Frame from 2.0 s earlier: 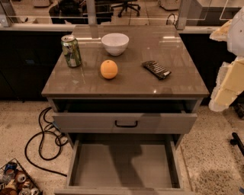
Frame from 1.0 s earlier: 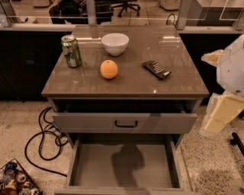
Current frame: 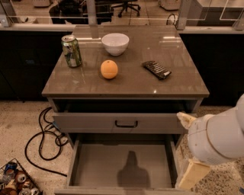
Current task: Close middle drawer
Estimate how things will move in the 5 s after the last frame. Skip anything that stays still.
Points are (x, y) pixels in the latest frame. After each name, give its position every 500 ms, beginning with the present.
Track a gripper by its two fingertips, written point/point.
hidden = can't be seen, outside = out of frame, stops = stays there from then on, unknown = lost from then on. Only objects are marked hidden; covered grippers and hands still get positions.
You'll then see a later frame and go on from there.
robot gripper: (177, 114)/(179, 189) (171, 133)/(174, 193) (169, 145)/(172, 193) (166, 150)/(169, 193) (162, 161)/(165, 193) (160, 171)/(163, 193) (160, 177)/(162, 193) (158, 185)/(159, 193) (153, 193)/(156, 193) outside outside

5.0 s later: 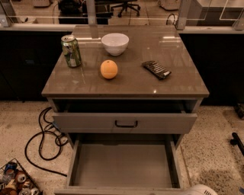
grey drawer with black handle: (125, 165) (125, 165) (125, 165) (125, 165) (125, 165) (125, 165) (125, 165) (125, 164) (125, 162) (125, 157) (125, 152)
robot gripper: outside outside outside outside outside outside outside outside outside (131, 186)/(131, 193) (128, 181)/(128, 193)

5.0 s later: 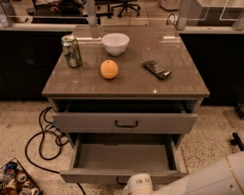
grey drawer with black handle: (125, 152) (125, 147) (125, 145) (125, 140) (125, 136) (125, 134) (125, 133) (125, 131) stops
robot gripper: (128, 181)/(128, 193) (126, 175)/(125, 193) (124, 170)/(119, 187) (127, 164)/(124, 183) (128, 158)/(127, 182) (129, 156)/(126, 179) (129, 153)/(123, 176) (129, 151)/(122, 175) (129, 150)/(122, 175) stops

